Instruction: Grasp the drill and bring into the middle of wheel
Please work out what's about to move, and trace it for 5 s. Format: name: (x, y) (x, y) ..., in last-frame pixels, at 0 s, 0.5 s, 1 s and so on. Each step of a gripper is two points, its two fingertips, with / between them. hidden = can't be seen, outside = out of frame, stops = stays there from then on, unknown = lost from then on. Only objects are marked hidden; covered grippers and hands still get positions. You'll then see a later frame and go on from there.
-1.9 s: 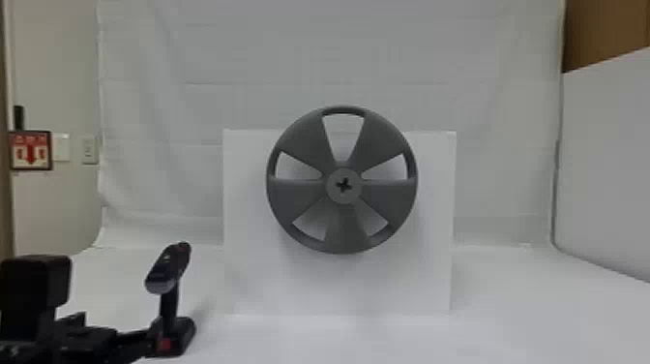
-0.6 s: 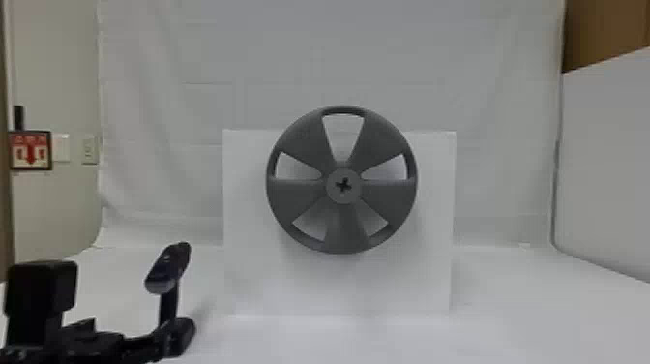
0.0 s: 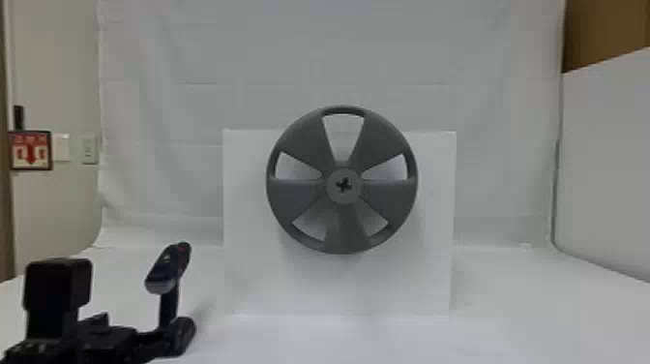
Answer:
dark blue cordless drill: (171, 299) (171, 299) (171, 299) (171, 299) (171, 299) (171, 299) (171, 299) (170, 299) (167, 299) (165, 299) (163, 287)
robot's left gripper: (116, 315)/(181, 319) (137, 307)/(198, 310) (150, 302)/(209, 304) (158, 298)/(216, 299) (159, 300)/(215, 299) (154, 298)/(208, 295) (149, 298)/(203, 295) (159, 297)/(191, 294) (165, 298)/(179, 297) (163, 297)/(177, 296) (163, 281)/(177, 280)

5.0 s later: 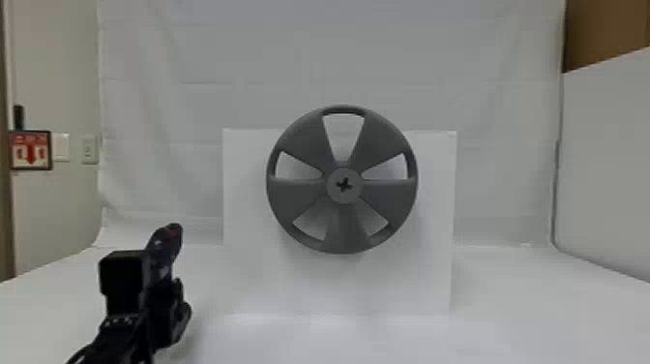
dark blue cordless drill: (162, 286) (174, 268) (218, 266) (281, 254) (308, 258) (314, 254) stops
robot's left gripper: (162, 279)/(177, 278) (179, 260)/(195, 261) (226, 257)/(243, 260) (289, 242)/(306, 246) (313, 248)/(330, 252) (321, 244)/(338, 248) (320, 243)/(335, 246) (321, 244)/(336, 247) (324, 245)/(338, 249) (319, 246)/(334, 249) (318, 245)/(333, 248)

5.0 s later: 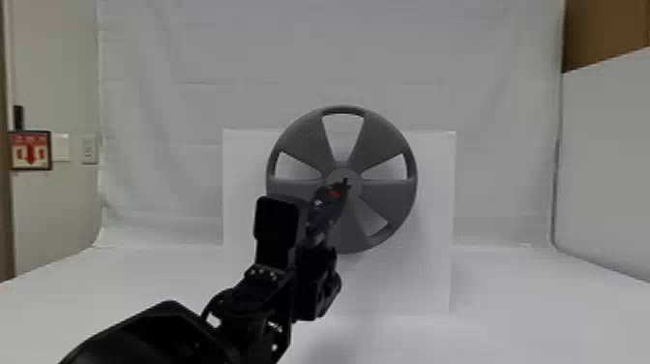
dark blue cordless drill: (316, 251) (316, 251) (316, 251) (316, 251) (311, 253) (283, 265) (255, 276) (236, 287) (233, 298) (231, 305) (231, 306)
robot's left gripper: (318, 245)/(333, 248) (318, 245)/(332, 248) (319, 244)/(333, 248) (320, 244)/(334, 248) (320, 246)/(335, 250) (300, 244)/(314, 247) (245, 262)/(259, 263) (239, 282)/(253, 283) (234, 296)/(248, 297) (232, 302)/(246, 302) (221, 303)/(251, 303)

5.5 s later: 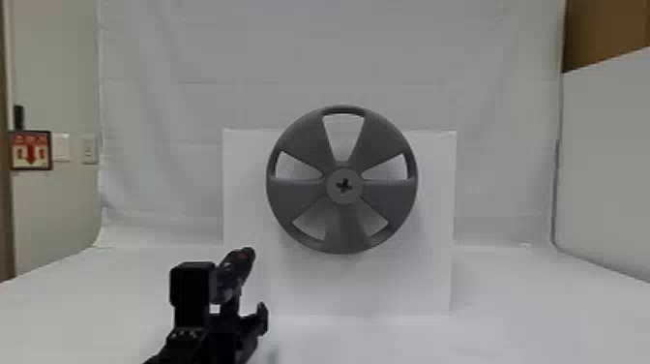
robot's left gripper: (206, 303)/(263, 305) (206, 298)/(261, 305) (180, 299)/(229, 312) (145, 307)/(190, 322) (79, 312)/(136, 316) (63, 290)/(129, 289) (75, 282)/(140, 283) stops

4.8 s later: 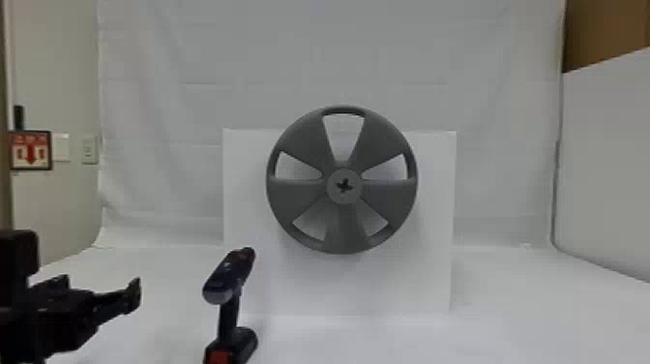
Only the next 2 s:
robot's left gripper: (76, 277)/(141, 280) (79, 287)/(144, 291) (74, 290)/(141, 293) (74, 296)/(140, 299) (64, 300)/(132, 304)

